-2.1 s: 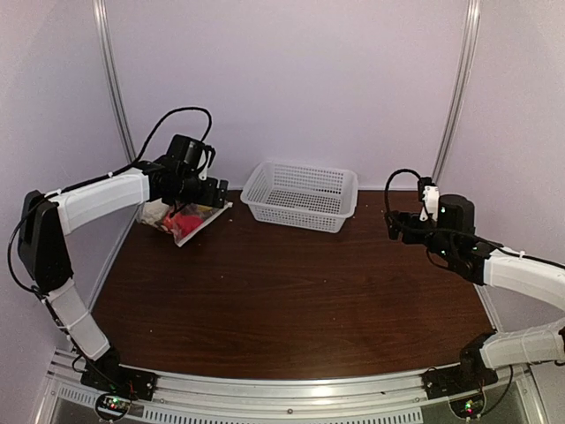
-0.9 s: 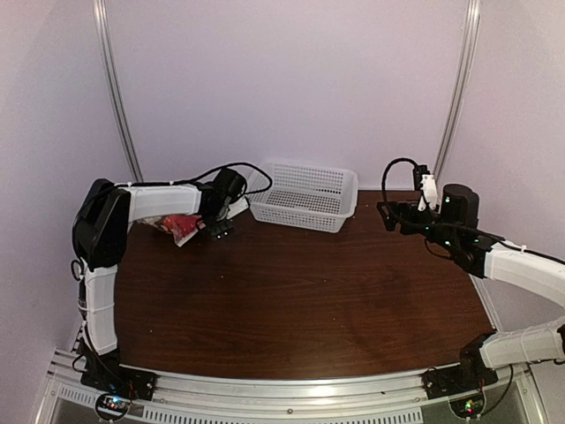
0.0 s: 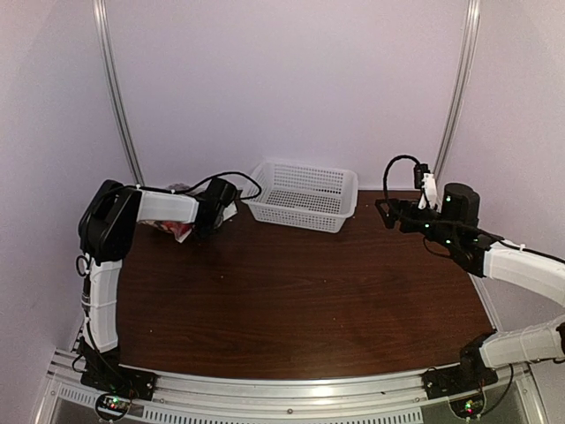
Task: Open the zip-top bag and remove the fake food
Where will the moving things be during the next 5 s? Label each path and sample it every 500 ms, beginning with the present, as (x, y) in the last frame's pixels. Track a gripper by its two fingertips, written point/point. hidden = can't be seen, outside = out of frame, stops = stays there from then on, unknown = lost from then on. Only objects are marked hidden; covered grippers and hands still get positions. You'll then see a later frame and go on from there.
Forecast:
clear polka-dot zip-top bag: (178, 213) (175, 215) (200, 234) (236, 266) (273, 273) (280, 297) (283, 301) (288, 302) (291, 306) stops
red toy bell pepper: (179, 222) (174, 222) (190, 239) (218, 267) (245, 267) (247, 282) (248, 287) (257, 281) (264, 276) stops
purple toy grape bunch: hidden hidden hidden (248, 256) (284, 266) (291, 290) (294, 295) (297, 297) (298, 303) stops
orange toy pumpkin: hidden hidden (200, 249) (234, 286) (261, 294) (261, 312) (265, 315) (268, 313) (270, 310) stops
long yellow toy food: hidden hidden (230, 216) (266, 251) (307, 276) (311, 307) (315, 310) (317, 314) (316, 319) stops
yellow toy lemon: hidden hidden hidden hidden (283, 302) (287, 330) (292, 331) (294, 337) (294, 343) stops
robot's left gripper: (200, 216)/(202, 221) (199, 215)/(199, 216) (205, 212)/(205, 212) (240, 232)/(240, 232) (274, 238)/(274, 239) (276, 259)/(276, 259) (273, 263)/(272, 263) (275, 254)/(273, 269) (329, 255)/(324, 279) (347, 261)/(343, 279) (344, 275)/(343, 280)
robot's right gripper: (377, 202)/(403, 202) (375, 200)/(401, 200) (375, 198)/(398, 194) (362, 209)/(384, 194) (362, 227)/(377, 202) (342, 276)/(350, 244) (339, 293)/(343, 277) (342, 283)/(342, 283) (341, 287)/(341, 287) stops

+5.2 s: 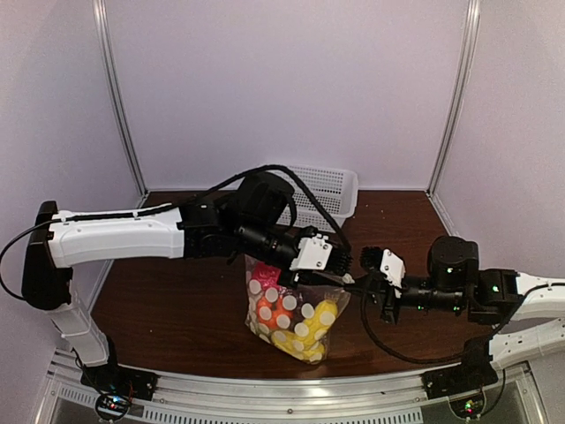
clear polka-dot zip-top bag: (294, 308) (294, 308) (294, 308) (299, 309) (304, 301) (309, 292) (313, 290) (311, 295) (312, 299) stops
red toy bell pepper: (268, 276) (268, 275) (269, 274) (274, 276) (277, 275) (283, 272) (291, 268) (288, 269) (290, 269) (293, 269) (297, 270)
purple toy grape bunch: (301, 307) (301, 307) (302, 306) (307, 306) (312, 298) (318, 291) (322, 290) (318, 293) (319, 293) stops
orange toy pumpkin: (275, 310) (275, 310) (275, 310) (280, 311) (286, 309) (292, 305) stops
long yellow toy food: (320, 321) (320, 321) (320, 320) (324, 320) (332, 313) (337, 307) (337, 306) (333, 312) stops
yellow toy lemon: (298, 346) (298, 346) (299, 346) (305, 347) (313, 341) (320, 336) (322, 338) (320, 341) (319, 345) stops
robot's left gripper: (346, 270)/(341, 286) (349, 270)/(345, 280) (349, 272)/(345, 283) (342, 273)/(341, 278) (304, 253)/(304, 257) (259, 236)/(259, 242) (243, 227)/(244, 239) (274, 215)/(273, 236) (288, 227)/(286, 240) (287, 239)/(285, 244) (273, 227)/(272, 234)
robot's right gripper: (345, 287)/(345, 287) (345, 287)/(345, 287) (345, 286)/(345, 286) (350, 283)/(350, 283) (354, 277)/(354, 277) (361, 266)/(361, 266) (361, 267)/(361, 267) (352, 276)/(352, 276) (352, 279)/(352, 279) (355, 279)/(355, 279) (358, 277)/(358, 277)

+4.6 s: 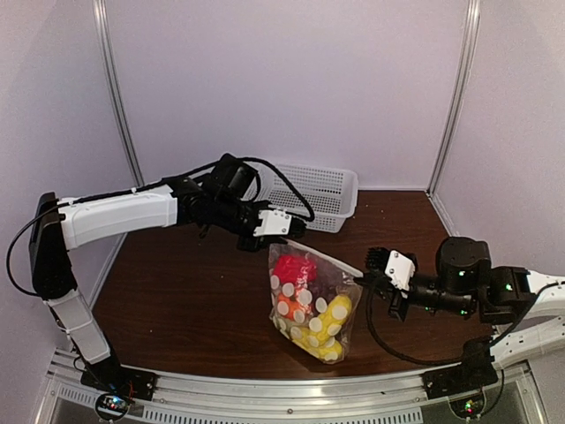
clear polka-dot zip-top bag: (313, 301) (316, 299) (316, 300) (324, 296) (344, 275) (346, 284) (347, 287) (345, 285) (344, 285) (345, 286) (322, 294)
red toy bell pepper: (294, 269) (298, 270) (298, 270) (304, 266) (323, 252) (326, 266) (327, 271) (329, 274) (327, 273) (324, 271) (294, 277)
purple toy grape bunch: (320, 295) (323, 294) (323, 295) (329, 289) (347, 265) (348, 282) (351, 290) (353, 289) (352, 288) (354, 286) (339, 295)
orange toy pumpkin: (293, 304) (296, 304) (296, 304) (303, 299) (326, 279) (332, 288) (334, 294) (332, 296) (332, 296) (332, 296) hidden
long yellow toy food: (333, 316) (335, 315) (334, 315) (340, 307) (362, 286) (359, 303) (359, 311) (360, 310) (360, 310) (360, 308) (326, 317)
yellow toy lemon: (320, 346) (322, 347) (322, 347) (330, 342) (370, 310) hidden (378, 317) (375, 318) (374, 318) (374, 318) (356, 324)
robot's left gripper: (285, 237)/(284, 242) (273, 226)/(272, 234) (293, 225)/(289, 244) (301, 245)/(301, 245) (318, 214)/(318, 215) (302, 272)/(302, 273) (309, 261)/(309, 261) (308, 259)/(308, 259) (309, 258)/(309, 259) (308, 258)/(308, 259) (280, 225)/(288, 259)
robot's right gripper: (355, 279)/(355, 279) (358, 277)/(358, 277) (356, 277)/(356, 277) (362, 269)/(362, 269) (384, 241)/(384, 241) (342, 313)/(358, 279) (337, 265)/(358, 231) (340, 269)/(353, 250) (331, 274)/(339, 258) (342, 258)/(342, 258) (316, 255)/(316, 255)

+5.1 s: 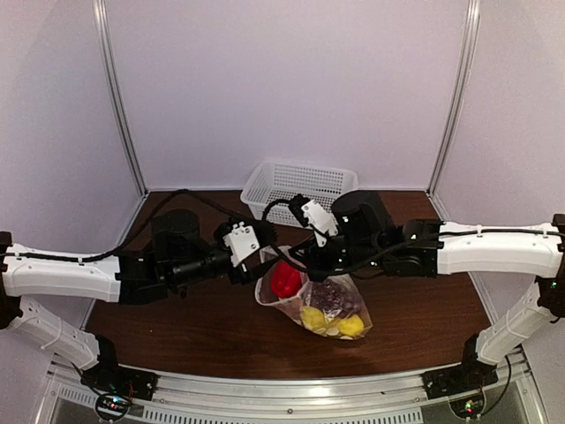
clear polka-dot zip-top bag: (314, 297) (306, 298) (312, 301) (319, 299) (326, 299) (332, 298) stops
red toy bell pepper: (285, 279) (278, 277) (281, 283) (286, 278) (292, 276) (299, 273) (301, 273) (301, 272) (304, 272) (302, 275) (298, 272)
purple toy grape bunch: (334, 298) (321, 306) (327, 307) (332, 303) (335, 303) (341, 303) stops
long yellow toy food: (315, 320) (297, 322) (303, 326) (310, 319) (315, 317) (320, 316) (321, 316) (321, 317) (320, 315) (323, 318) (325, 319)
yellow toy lemon: (350, 326) (334, 333) (340, 332) (348, 327) (352, 327) (357, 327) (359, 326) (360, 326) (359, 326) (364, 324) (366, 323)
robot's left gripper: (268, 224)/(282, 257) (258, 263)/(270, 286) (272, 269)/(284, 295) (272, 266)/(292, 287) (284, 266)/(303, 285) (294, 268)/(309, 283) (290, 265)/(299, 274) (300, 259)/(317, 278) (303, 256)/(324, 273) (300, 262)/(315, 276) (299, 261)/(311, 280)
robot's right gripper: (293, 251)/(293, 251) (291, 256)/(291, 256) (299, 260)/(299, 260) (296, 253)/(296, 253) (297, 255)/(297, 255) (302, 257)/(302, 257) (315, 257)/(315, 257) (312, 258)/(312, 258) (311, 260)/(311, 260) (314, 260)/(314, 260) (321, 257)/(321, 257)

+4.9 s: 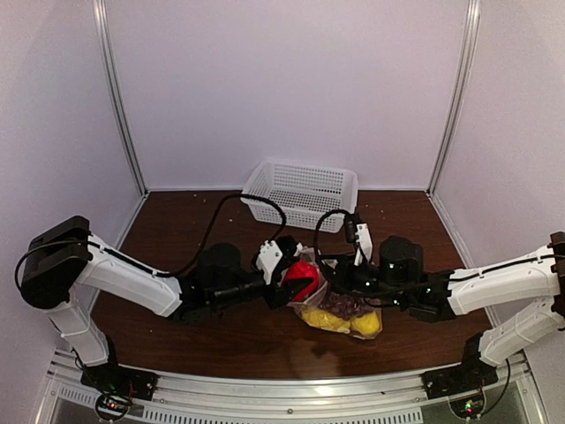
red toy bell pepper: (300, 280) (284, 211) (281, 181) (262, 188) hidden (214, 204) hidden hidden (211, 205) stops
white plastic basket: (300, 196) (300, 196) (300, 196) (294, 197) (256, 201) (236, 202) stops
orange toy pumpkin: hidden (325, 284) (326, 283) (327, 283) (327, 283) (323, 284) (322, 286) (321, 288) (321, 292) (321, 296) hidden
long yellow toy food: (325, 319) (328, 317) (329, 316) (329, 316) (329, 316) (327, 318) (326, 319) (328, 322) (333, 328) (337, 332) (341, 331)
yellow toy lemon: (365, 323) (368, 322) (369, 322) (369, 322) (369, 322) (367, 322) (367, 322) (368, 322) (372, 322) (375, 320) (379, 317)
robot's left gripper: (300, 261)/(312, 279) (277, 191)/(293, 204) (275, 158)/(290, 165) (256, 176)/(270, 183) (217, 187)/(232, 193) (200, 187)/(222, 194) (215, 169)/(245, 179) (245, 225)/(268, 254) (305, 288)/(310, 314) (326, 287)/(328, 323) (334, 296)/(333, 322)
robot's right gripper: (318, 258)/(318, 258) (336, 256)/(336, 256) (342, 254)/(342, 254) (343, 254)/(343, 254) (344, 254)/(344, 254) (335, 258)/(335, 258) (325, 258)/(325, 258) (319, 266)/(319, 266) (321, 274)/(321, 274) (320, 277)/(320, 277) (319, 279)/(319, 279)

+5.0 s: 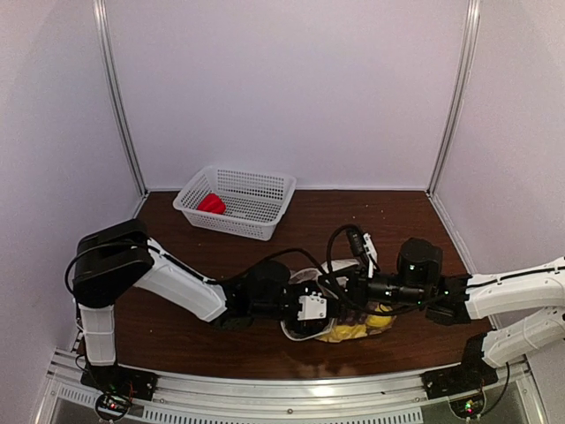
purple toy grape bunch: (342, 307) (331, 306) (313, 301) (311, 291) (295, 224) (241, 164) (243, 174) (236, 186) (218, 190) stops
robot's left gripper: (334, 294)/(333, 323) (323, 295)/(323, 309) (309, 290)/(310, 301) (305, 281)/(306, 286) (288, 215)/(290, 219) (234, 144)/(237, 145) (235, 157)/(237, 158) (231, 171)/(233, 171) (214, 160)/(229, 161) (225, 173)/(241, 182) (262, 233)/(269, 264)
robot's right gripper: (319, 279)/(319, 279) (325, 277)/(325, 277) (334, 269)/(334, 269) (339, 272)/(339, 272) (340, 271)/(340, 271) (339, 270)/(339, 270) (337, 272)/(337, 272) (336, 268)/(336, 268) (334, 265)/(334, 265) (332, 266)/(332, 266) (330, 268)/(330, 268)

